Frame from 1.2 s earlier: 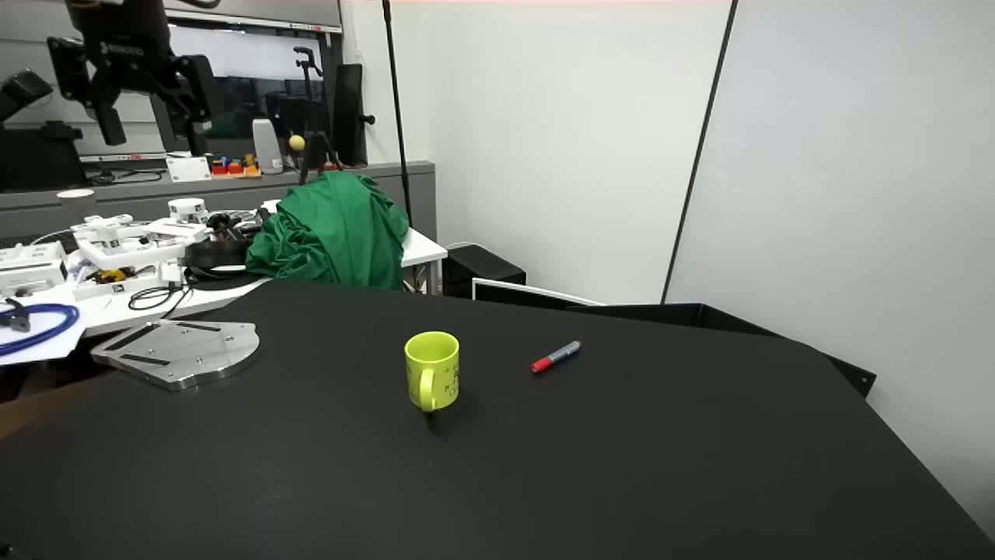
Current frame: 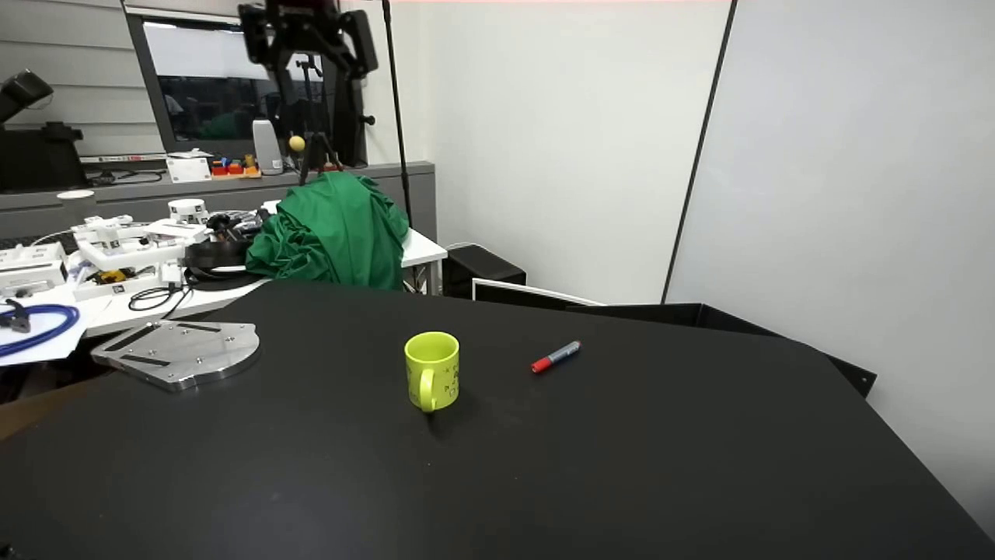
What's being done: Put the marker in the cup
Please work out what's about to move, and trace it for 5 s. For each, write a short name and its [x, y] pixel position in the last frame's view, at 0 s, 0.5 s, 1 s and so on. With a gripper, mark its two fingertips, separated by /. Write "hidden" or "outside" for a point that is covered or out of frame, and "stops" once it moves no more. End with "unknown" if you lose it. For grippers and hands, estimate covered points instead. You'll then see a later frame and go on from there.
gripper: [355, 109]/[293, 102] [502, 81]/[451, 73] [579, 91]/[538, 81] [594, 178]/[567, 164] [564, 226]/[538, 209] [568, 225]/[541, 208] [571, 301]/[546, 281] [562, 343]/[537, 323] [563, 363]/[536, 341] [561, 376]/[539, 358] [551, 341]/[546, 334]

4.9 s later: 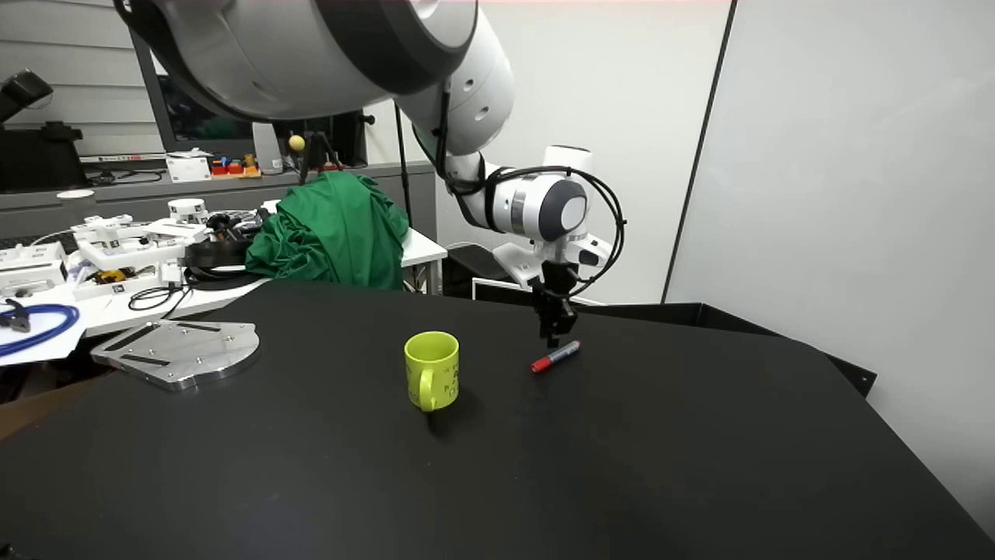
gray marker with red cap: [557, 356] [557, 356] [557, 356] [554, 355] [552, 323] [520, 263] [472, 281] [421, 291] [415, 283] [424, 288] [424, 306]
gripper: [553, 347]/[545, 338] [548, 332]/[541, 323] [555, 368]/[540, 347] [552, 366]/[544, 354] [547, 333]/[544, 328] [513, 262]/[511, 259] [467, 281]/[466, 278] [407, 295]/[408, 291] [406, 277]/[406, 275] [419, 286]/[419, 283] [413, 304]/[414, 301]

